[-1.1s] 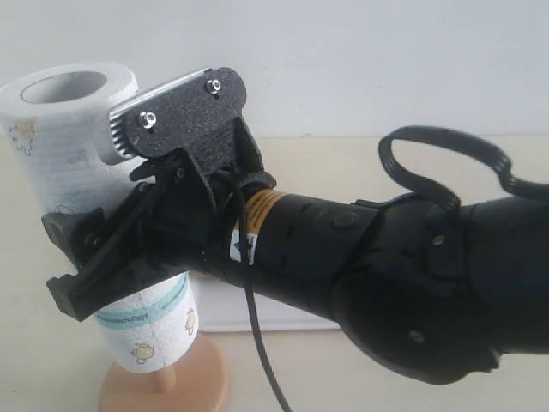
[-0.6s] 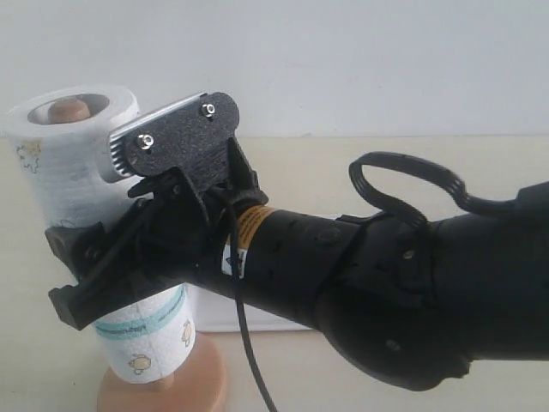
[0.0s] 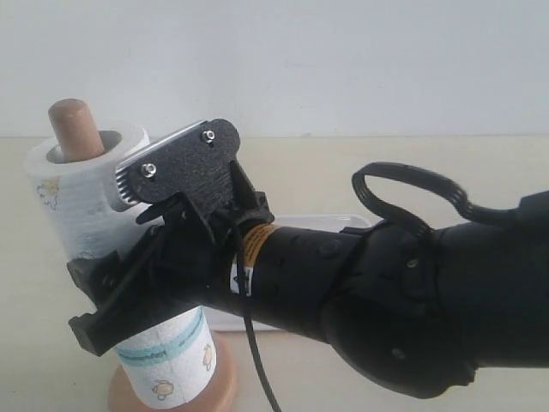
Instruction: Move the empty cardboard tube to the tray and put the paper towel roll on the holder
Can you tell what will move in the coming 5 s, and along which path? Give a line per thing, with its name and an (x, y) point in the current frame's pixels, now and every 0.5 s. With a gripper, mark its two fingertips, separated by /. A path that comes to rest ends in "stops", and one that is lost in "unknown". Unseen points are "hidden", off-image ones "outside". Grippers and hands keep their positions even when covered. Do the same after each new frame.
white printed paper towel roll: (124, 258) (143, 278) stops
robot's right gripper: (76, 268)/(153, 218) (68, 266)/(154, 211) (52, 237)/(144, 184) (17, 95)/(145, 51) outside outside (233, 79)/(235, 77) (449, 293)/(450, 292) outside outside outside

